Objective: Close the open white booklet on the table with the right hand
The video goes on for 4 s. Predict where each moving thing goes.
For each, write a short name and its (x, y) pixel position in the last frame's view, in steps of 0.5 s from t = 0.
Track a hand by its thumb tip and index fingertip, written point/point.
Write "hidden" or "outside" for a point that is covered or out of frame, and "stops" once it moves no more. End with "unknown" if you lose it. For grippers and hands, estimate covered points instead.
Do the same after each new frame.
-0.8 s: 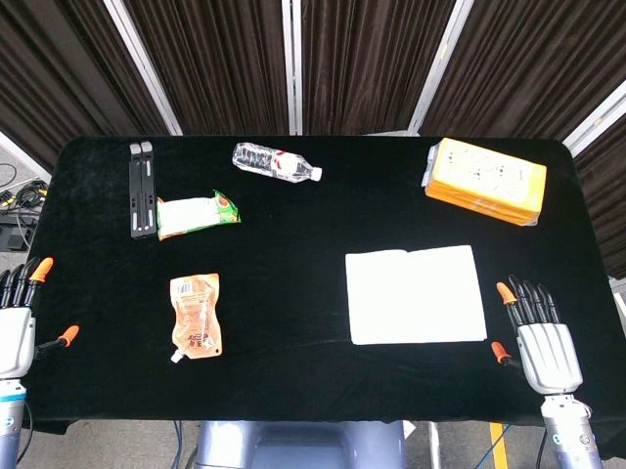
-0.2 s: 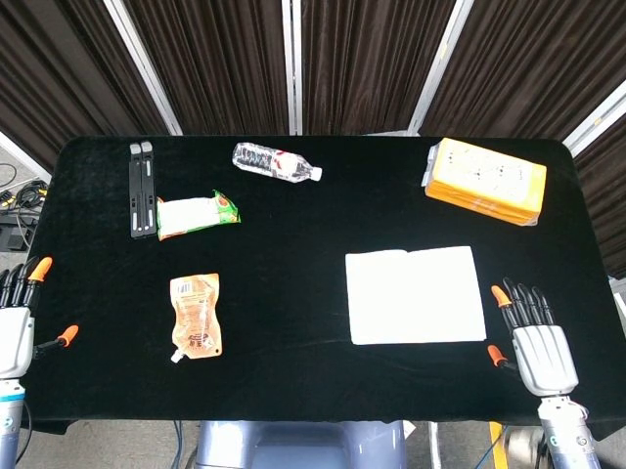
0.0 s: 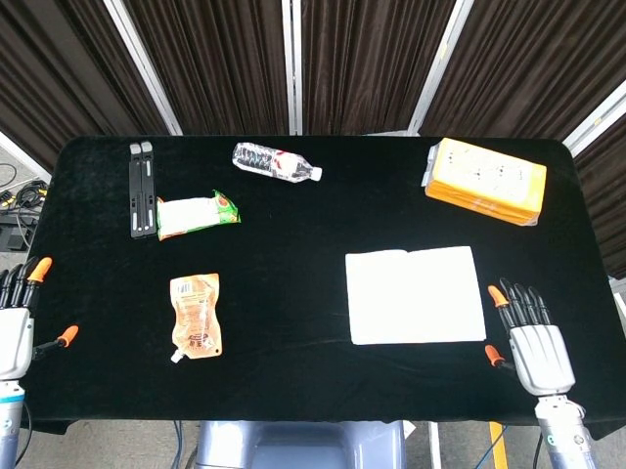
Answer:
white booklet: (415, 295) (415, 295) (415, 295) (415, 295) (415, 295) (415, 292) (426, 283) (443, 280) (450, 287)
right robot hand: (487, 347)/(490, 287) (426, 341)/(425, 281) (393, 345)/(391, 288) (394, 345)/(393, 290) (393, 345)/(393, 291) (392, 337)/(393, 285) (401, 318)/(408, 271) (444, 302)/(461, 254) (486, 306)/(506, 254)

